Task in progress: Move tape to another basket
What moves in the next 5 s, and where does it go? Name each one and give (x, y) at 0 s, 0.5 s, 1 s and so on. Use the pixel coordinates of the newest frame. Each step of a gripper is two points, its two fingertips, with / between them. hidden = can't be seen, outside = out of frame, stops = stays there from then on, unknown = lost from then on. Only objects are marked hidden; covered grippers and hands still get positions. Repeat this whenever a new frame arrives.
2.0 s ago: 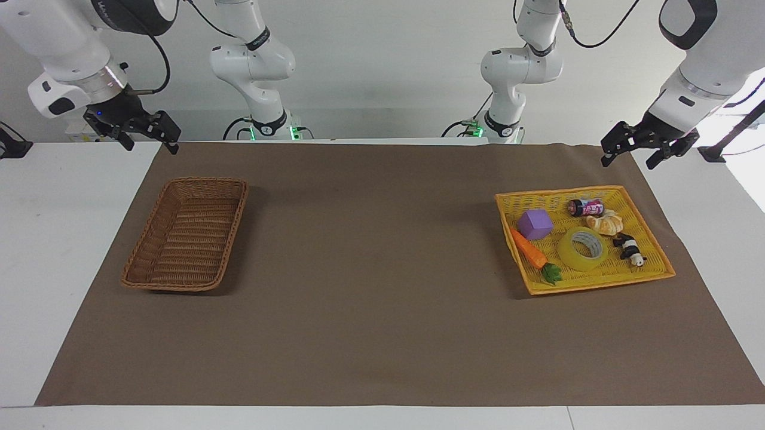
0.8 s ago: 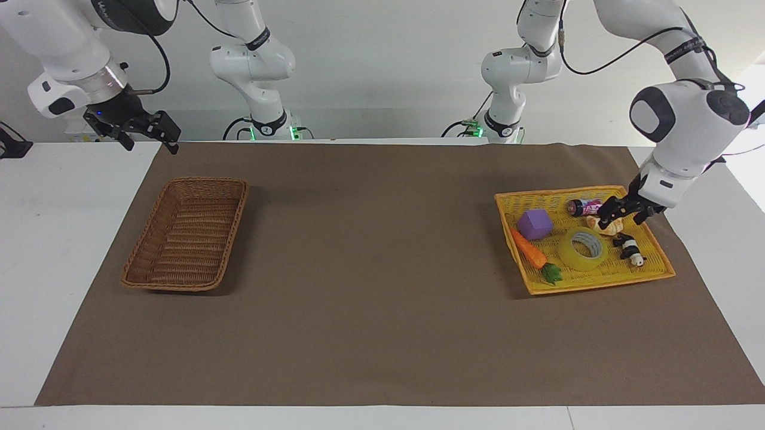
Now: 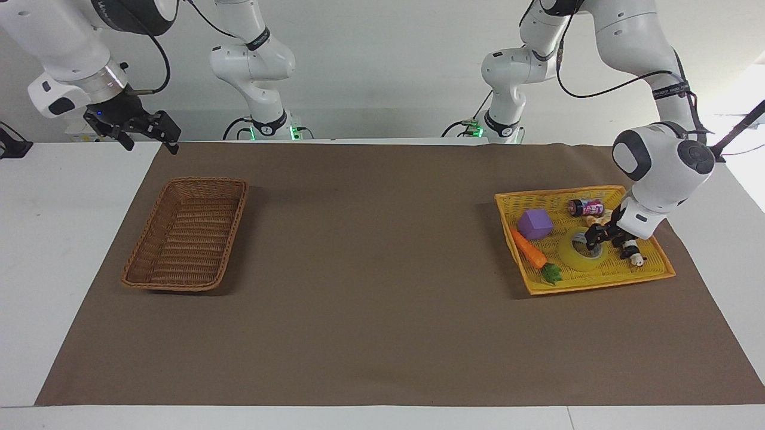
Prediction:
yellow tape roll: (582, 248) (583, 248) (593, 245) (493, 233) (390, 206) (402, 213) (393, 208) stops
robot's left gripper: (589, 248)/(614, 246) (585, 254)/(598, 253) (607, 250)/(614, 250) (496, 238)/(503, 236) (403, 213)/(410, 212) (411, 217)/(419, 216) (404, 213)/(411, 212) stops
robot's right gripper: (132, 147)/(174, 151) (132, 147)/(174, 151) (132, 147)/(174, 151) (132, 147)/(174, 151) (128, 146)/(168, 149) (175, 162)/(204, 149) (270, 206)/(288, 184) (326, 226)/(341, 203) (355, 225)/(370, 205) (366, 223)/(382, 205) (371, 221)/(386, 204)

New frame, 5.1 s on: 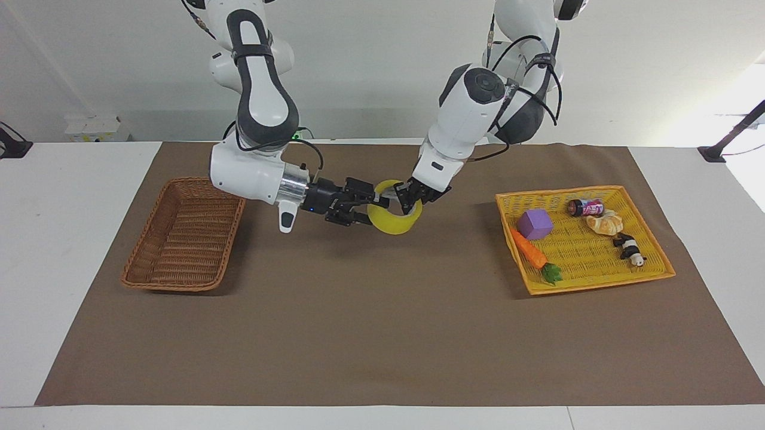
yellow tape roll: (393, 208) (393, 208) (393, 208) (390, 208) (385, 209) (295, 215) (199, 211) (193, 215) (202, 221) stops
robot's left gripper: (405, 213)/(412, 211) (404, 212)/(412, 211) (404, 212)/(412, 211) (439, 189)/(471, 183) (560, 197)/(592, 190) (640, 192)/(673, 187) (638, 192)/(671, 187) (649, 188)/(682, 182) (630, 170)/(669, 164) stops
robot's right gripper: (372, 221)/(387, 204) (378, 217)/(388, 206) (378, 216)/(387, 206) (374, 218)/(383, 208) (372, 218)/(381, 208) (276, 229)/(282, 220) (175, 214)/(180, 205) (183, 225)/(188, 217) (190, 227)/(196, 220) (190, 227)/(196, 220) (181, 232)/(195, 218)

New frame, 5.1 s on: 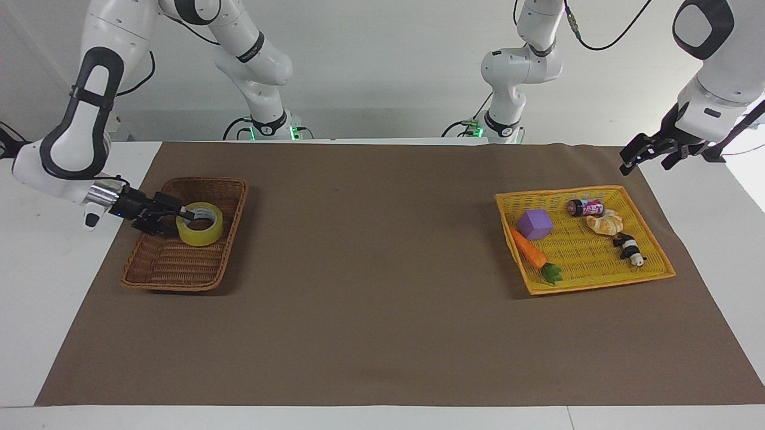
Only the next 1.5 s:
robot's right gripper: (178, 232)/(193, 218) (148, 228)/(176, 210) (134, 195)/(171, 183) (120, 154)/(164, 152)

